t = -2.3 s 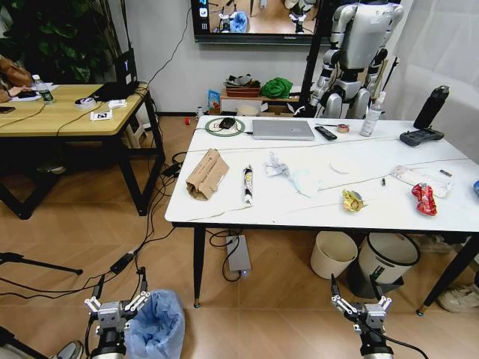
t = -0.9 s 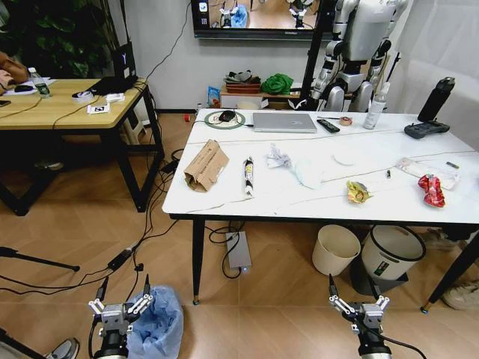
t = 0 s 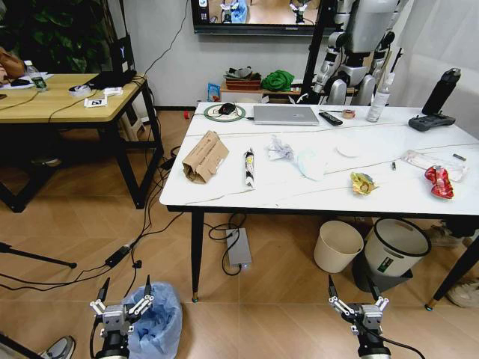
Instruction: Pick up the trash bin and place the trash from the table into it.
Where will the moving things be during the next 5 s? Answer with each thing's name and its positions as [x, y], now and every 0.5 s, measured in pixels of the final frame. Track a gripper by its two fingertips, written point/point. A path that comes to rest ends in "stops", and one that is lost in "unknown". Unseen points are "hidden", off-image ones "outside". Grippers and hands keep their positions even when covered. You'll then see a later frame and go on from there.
trash bin with blue liner: [151, 325] [150, 323] [148, 322] [145, 320] [144, 318] [142, 316] [140, 314] [138, 313] [135, 310] stops
long black and white wrapper: [249, 169] [250, 163] [250, 158] [250, 152] [250, 146] [251, 140] [251, 134] [252, 126] [252, 120] [253, 114] [253, 115]
folded brown cardboard: [205, 157] [205, 151] [204, 146] [203, 140] [203, 134] [202, 128] [201, 122] [200, 114] [199, 108] [198, 102] [199, 102]
robot's left gripper: [111, 280]/[147, 277] [126, 278]/[159, 277] [115, 287]/[150, 285] [111, 289]/[146, 286] [113, 288]/[148, 286] [114, 288]/[148, 286] [114, 288]/[149, 286] [116, 290]/[151, 287] [117, 290]/[151, 288] [115, 288]/[150, 285] [91, 295]/[127, 288]
robot's right gripper: [365, 278]/[332, 279] [371, 278]/[337, 279] [361, 278]/[329, 280] [354, 277]/[323, 278] [354, 278]/[323, 280] [354, 279]/[323, 281] [354, 280]/[323, 282] [354, 281]/[323, 282] [353, 281]/[322, 283] [352, 282]/[321, 284] [348, 282]/[318, 284]

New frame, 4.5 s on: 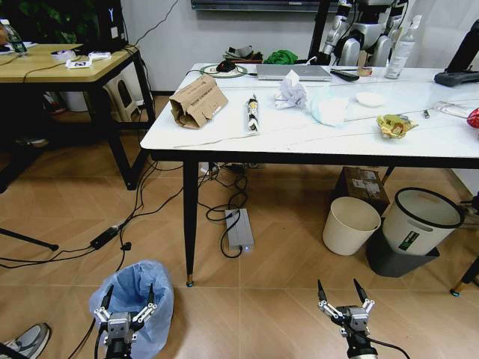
trash bin with blue liner: [134, 310] [134, 310] [134, 310] [134, 310] [134, 310] [135, 311] [137, 312] [151, 313] [176, 311] [195, 314] [204, 320]
long black and white wrapper: [253, 114] [253, 115] [253, 116] [253, 116] [253, 116] [253, 116] [253, 116] [253, 116] [253, 116] [253, 119] [252, 125]
folded brown cardboard: [198, 102] [199, 102] [199, 102] [199, 102] [199, 102] [199, 102] [199, 102] [199, 102] [199, 102] [199, 106] [200, 112]
robot's left gripper: [115, 288]/[150, 285] [91, 295]/[127, 288] [53, 295]/[87, 283] [90, 295]/[117, 286] [96, 303]/[121, 294] [101, 304]/[114, 299] [109, 302]/[110, 301] [119, 297]/[119, 297] [153, 290]/[153, 290] [159, 293]/[159, 293] [175, 306]/[176, 306]
robot's right gripper: [352, 282]/[321, 284] [348, 282]/[318, 284] [344, 283]/[314, 286] [349, 286]/[319, 289] [350, 286]/[319, 289] [349, 286]/[319, 289] [350, 286]/[319, 289] [349, 286]/[319, 288] [350, 286]/[319, 289] [352, 288]/[321, 291] [354, 291]/[323, 294]

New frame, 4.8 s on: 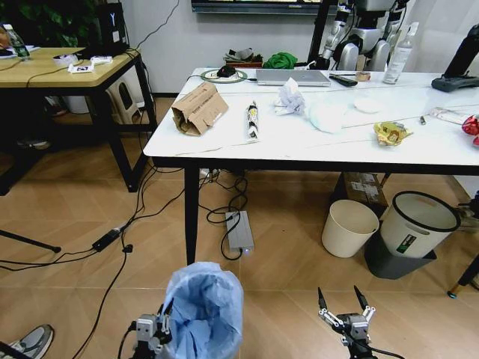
trash bin with blue liner: [203, 319] [206, 323] [208, 327] [210, 326] stops
long black and white wrapper: [252, 122] [252, 129] [251, 136] [251, 142] [251, 149] [251, 155] [250, 161] [249, 166] [249, 171] [249, 176] [249, 181]
folded brown cardboard: [200, 109] [201, 117] [201, 124] [202, 130] [203, 137] [204, 143] [205, 149] [205, 155] [206, 160] [207, 165] [207, 170]
robot's left gripper: [169, 299]/[170, 299] [174, 305]/[175, 305] [175, 310]/[175, 310] [176, 310]/[177, 310] stops
robot's right gripper: [352, 288]/[321, 291] [354, 294]/[323, 297] [356, 301]/[325, 302] [356, 297]/[325, 298] [363, 296]/[331, 298] [377, 298]/[343, 298] [375, 298]/[341, 298] [374, 297]/[341, 297] [374, 297]/[341, 297] [371, 295]/[338, 295] [370, 295]/[337, 296]

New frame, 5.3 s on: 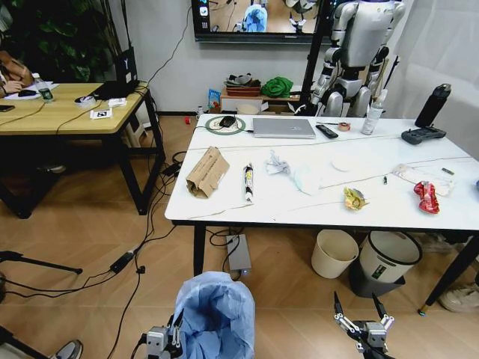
trash bin with blue liner: [214, 327] [214, 327] [214, 327] [214, 327] [214, 327] [213, 323] [207, 324] [193, 323] [171, 320] [160, 317] [163, 316]
long black and white wrapper: [249, 183] [248, 188] [248, 192] [248, 196] [247, 200] stops
folded brown cardboard: [207, 173] [208, 177] [208, 182] [209, 185] [210, 189] stops
robot's left gripper: [180, 311]/[181, 311] [180, 311]/[181, 311] [180, 310]/[181, 311] [180, 311]/[181, 311] [181, 311]/[181, 311] [180, 306]/[180, 306] [174, 307]/[175, 307] [167, 302]/[167, 302] [130, 304]/[131, 304] [121, 308]/[122, 307] [126, 305]/[127, 305]
robot's right gripper: [371, 296]/[338, 296] [370, 295]/[337, 296] [369, 295]/[337, 296] [369, 295]/[336, 296] [369, 295]/[337, 295] [368, 295]/[336, 295] [384, 287]/[349, 285] [396, 204]/[360, 208] [317, 180]/[293, 179] [279, 196]/[255, 197] [268, 200]/[246, 202]

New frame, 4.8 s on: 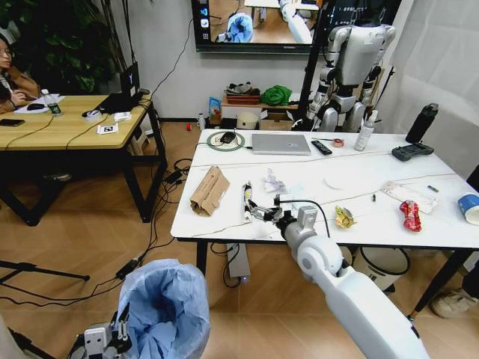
trash bin with blue liner: [163, 316] [164, 316] [165, 315] [165, 314] [168, 315] [179, 317] [195, 318] [210, 317] [210, 314] [201, 310] [203, 310]
long black and white wrapper: [247, 202] [246, 202] [246, 202] [245, 203] [244, 203] [256, 200] [243, 213] [209, 241] [194, 267] [199, 277] [199, 297]
robot's left gripper: [125, 305]/[126, 305] [126, 305]/[127, 305] [126, 304]/[127, 304] [126, 304]/[127, 304] [131, 305]/[131, 304] [139, 304]/[140, 304] [162, 301]/[163, 301] [171, 299]/[172, 299] [174, 300]/[174, 300] [167, 296]/[167, 295] [168, 294]/[168, 294]
robot's right gripper: [275, 200]/[252, 202] [263, 197]/[241, 199] [256, 205]/[237, 209] [250, 208]/[242, 210] [251, 210]/[251, 210] [257, 208]/[257, 208] [279, 211]/[279, 211] [238, 233]/[238, 233] [214, 281]/[214, 281] [219, 287]/[219, 287] [221, 292]/[215, 301]

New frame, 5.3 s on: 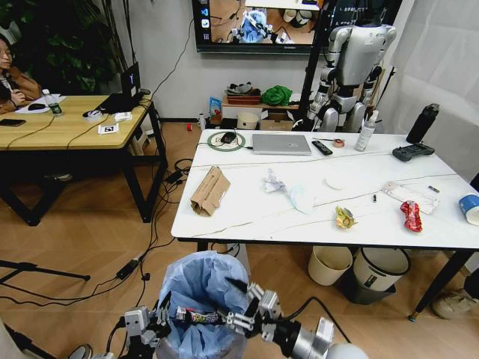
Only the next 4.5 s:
trash bin with blue liner: [202, 310] [199, 313] [190, 314] [186, 311] stops
long black and white wrapper: [201, 317] [196, 321] [186, 322] stops
folded brown cardboard: [210, 191] [210, 191] [210, 191] [210, 191] [210, 191] [211, 191] [208, 191] [203, 190] [198, 189] [198, 189]
robot's left gripper: [168, 294]/[168, 294] [163, 299]/[164, 299] [153, 300]/[154, 300] [148, 298]/[148, 298] stops
robot's right gripper: [226, 282]/[213, 301] [267, 199]/[242, 204] [231, 179]/[204, 181] [222, 184]/[197, 189] [238, 186]/[215, 191] [206, 185]/[179, 191] [212, 188]/[188, 195] [219, 192]/[196, 199] [202, 184]/[176, 189] [212, 186]/[189, 182]

